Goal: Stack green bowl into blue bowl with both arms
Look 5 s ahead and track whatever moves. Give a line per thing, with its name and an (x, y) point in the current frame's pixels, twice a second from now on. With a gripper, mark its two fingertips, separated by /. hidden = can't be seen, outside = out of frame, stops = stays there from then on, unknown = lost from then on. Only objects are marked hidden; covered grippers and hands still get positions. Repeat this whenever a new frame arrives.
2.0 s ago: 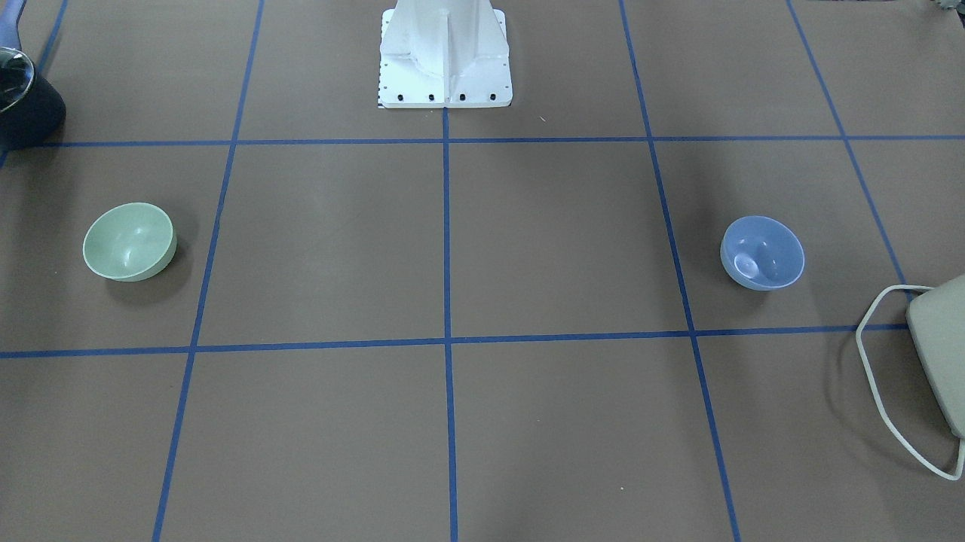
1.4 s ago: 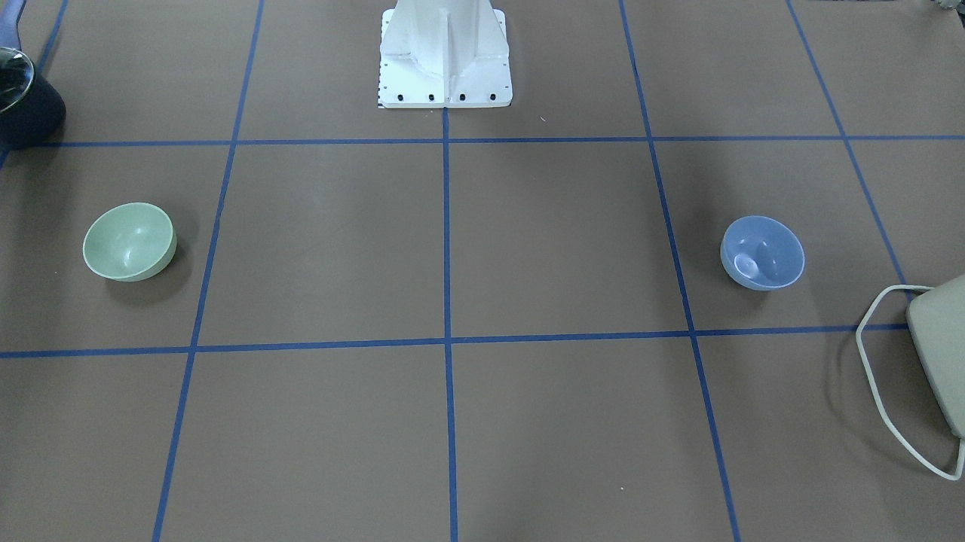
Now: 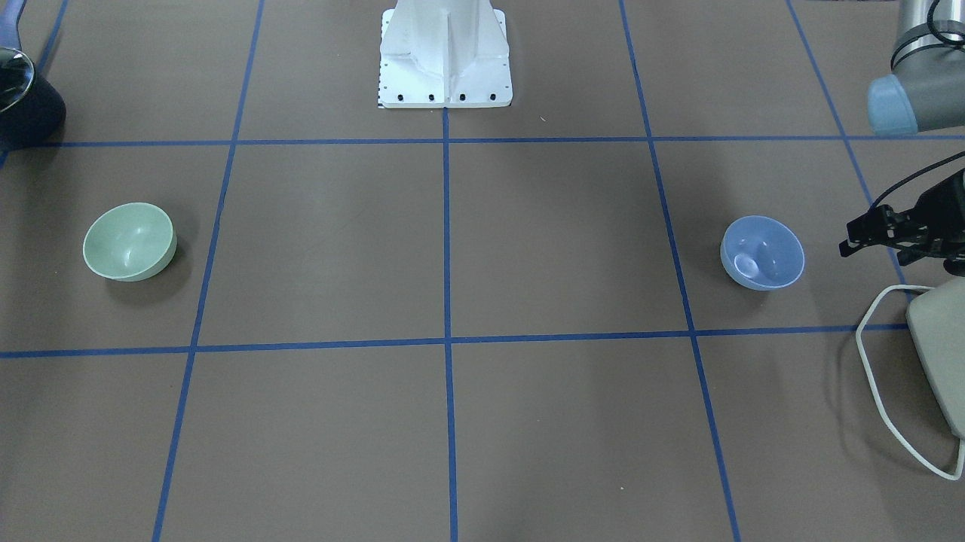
blue bowl: (761, 253) (761, 253) (761, 253) (759, 253) (757, 253) (712, 252) (643, 250) (574, 248) (515, 241) (472, 235) (454, 235)
robot's left gripper: (899, 261)/(844, 252) (870, 274)/(821, 266) (827, 260)/(783, 253) (802, 256)/(777, 253) (788, 257)/(786, 256) (771, 256)/(769, 256) (706, 262)/(704, 262) (610, 244)/(608, 244) (544, 230)/(542, 230) (503, 227)/(501, 228) (487, 222)/(485, 222)

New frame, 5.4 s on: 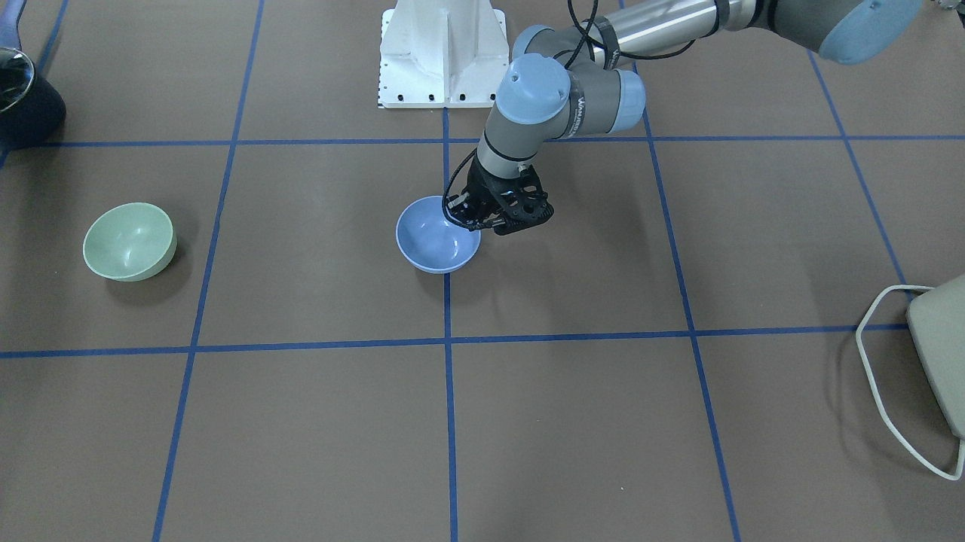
robot's left gripper: (474, 227)/(471, 227) (478, 238)/(475, 239) (475, 240)/(472, 241) (494, 237)/(458, 242) (553, 238)/(504, 242) (648, 258)/(593, 257) (702, 264)/(647, 259) (710, 265)/(655, 259) stops
robot's right gripper: outside outside outside outside outside (23, 206)/outside (64, 233)/(18, 251) (100, 260)/(56, 276) (127, 261)/(83, 278) (131, 260)/(99, 274) (128, 259)/(103, 270)

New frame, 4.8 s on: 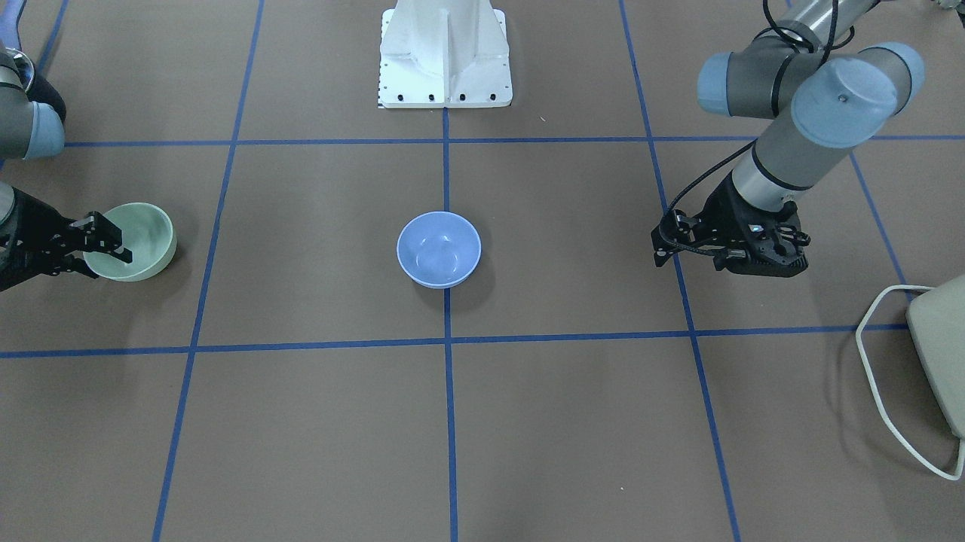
green bowl: (130, 242) (136, 244) (143, 246) (149, 246) (152, 245) (174, 244) (227, 243) (281, 243) (330, 239) (378, 235) (426, 231)
robot's left gripper: (713, 266)/(659, 261) (714, 267)/(659, 262) (714, 267)/(659, 263) (714, 267)/(659, 263) (713, 267)/(659, 263) (714, 267)/(659, 262) (746, 275)/(689, 269) (795, 284)/(736, 276) (816, 289)/(756, 280) stops
robot's right gripper: (131, 258)/(100, 272) (122, 261)/(110, 266) (119, 262)/(112, 265) (118, 262)/(114, 264) (120, 263)/(117, 264) (132, 264)/(129, 265) (163, 273)/(160, 274) (222, 266)/(219, 267) (326, 256)/(323, 257) (371, 248)/(367, 249) (392, 244)/(388, 245)

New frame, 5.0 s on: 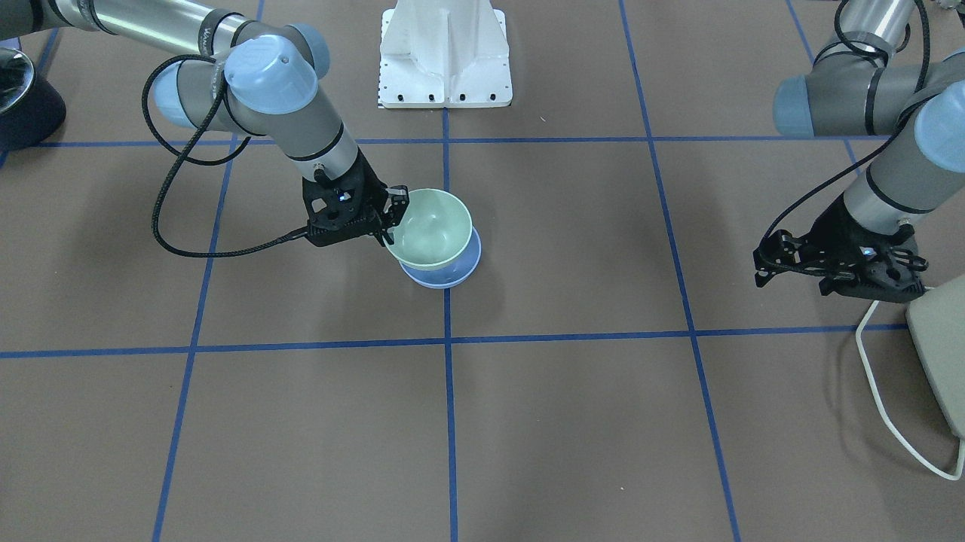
robot's right gripper: (392, 244)/(388, 245) (399, 246)/(395, 247) (403, 250)/(399, 251) (402, 250)/(398, 251) (400, 256)/(396, 257) (403, 257)/(399, 258) (404, 257)/(400, 258) (404, 257)/(400, 258) (407, 256)/(399, 258) (418, 251)/(379, 261) (369, 248)/(310, 264)

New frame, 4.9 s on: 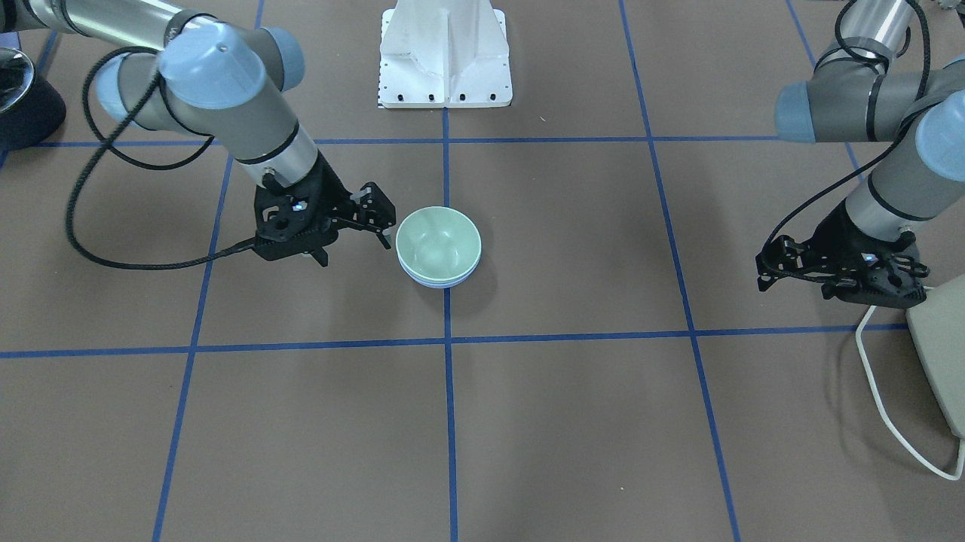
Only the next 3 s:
robot's left gripper: (822, 294)/(762, 286) (831, 296)/(770, 287) (901, 305)/(839, 292) outside/(915, 270) outside/(953, 232) outside/(955, 212) outside
robot's right gripper: (389, 249)/(331, 264) (272, 268)/(210, 281) (115, 293)/(44, 306) (7, 265)/outside outside outside outside

